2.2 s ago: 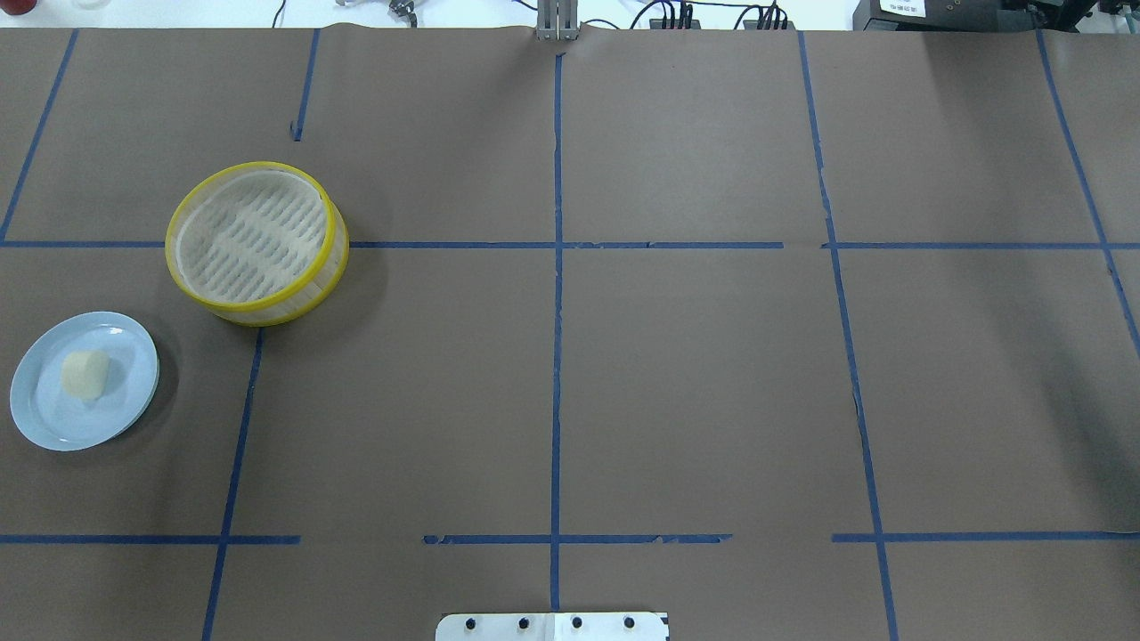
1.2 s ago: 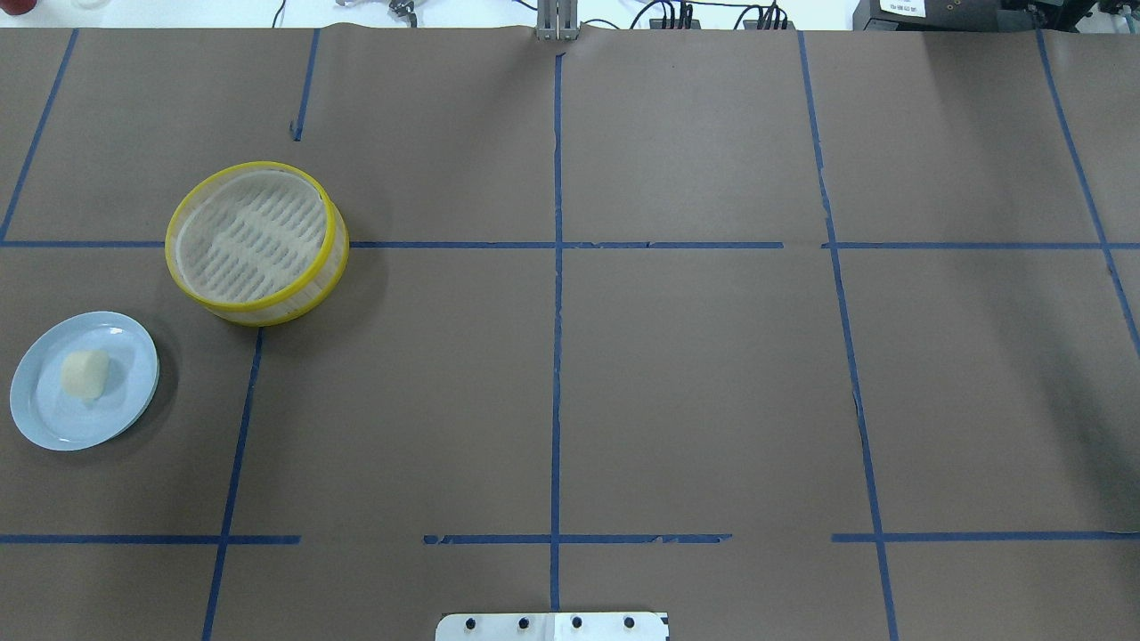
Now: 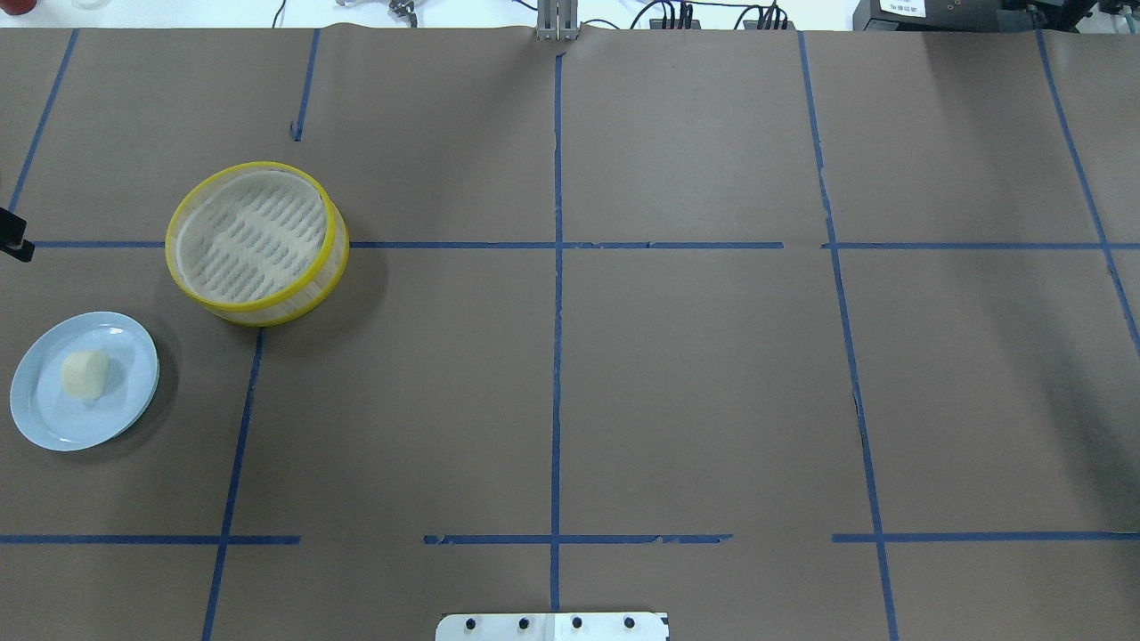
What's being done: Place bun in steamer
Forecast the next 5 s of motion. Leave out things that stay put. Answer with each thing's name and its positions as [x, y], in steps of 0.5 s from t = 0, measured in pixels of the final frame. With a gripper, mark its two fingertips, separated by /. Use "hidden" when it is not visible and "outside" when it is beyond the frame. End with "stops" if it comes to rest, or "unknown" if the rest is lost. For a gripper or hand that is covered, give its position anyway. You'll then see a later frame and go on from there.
white bun: [84, 374] [84, 374] [84, 374] [84, 374] [84, 374] [84, 374] [84, 374] [84, 374] [84, 372] [85, 370] [68, 353]
robot's left gripper: outside/[23, 255] outside/[59, 309] [10, 342]/[84, 340] [28, 356]/[97, 353] [44, 369]/[112, 368] [52, 383]/[117, 382] [57, 386]/[105, 386] [60, 383]/[103, 383] [69, 384]/[99, 384] [78, 382]/[91, 382] [67, 369]/[79, 369]

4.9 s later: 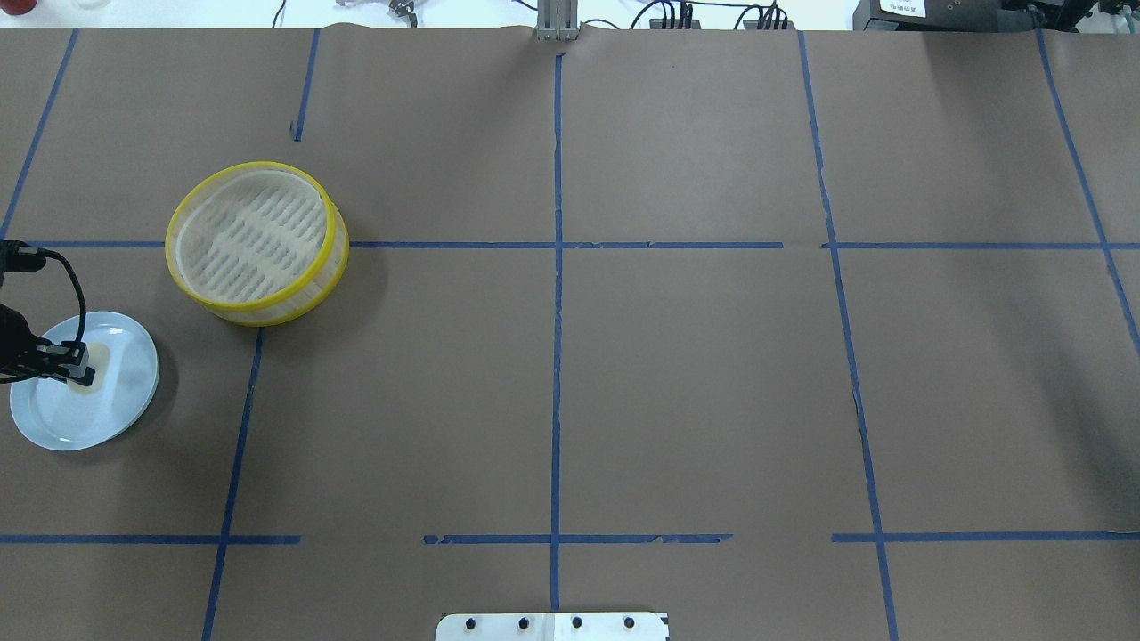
white bun: [85, 369] [29, 295] [86, 207] [197, 184] [232, 198] [246, 220] [248, 238] stops
robot's left gripper: [76, 377]/[87, 377] [7, 310]/[20, 310] [56, 190]/[71, 190] [201, 195]/[214, 195] [234, 218]/[247, 218] [234, 242]/[248, 243] [232, 252]/[261, 254] [212, 233]/[277, 239] [109, 149]/[179, 160] outside outside

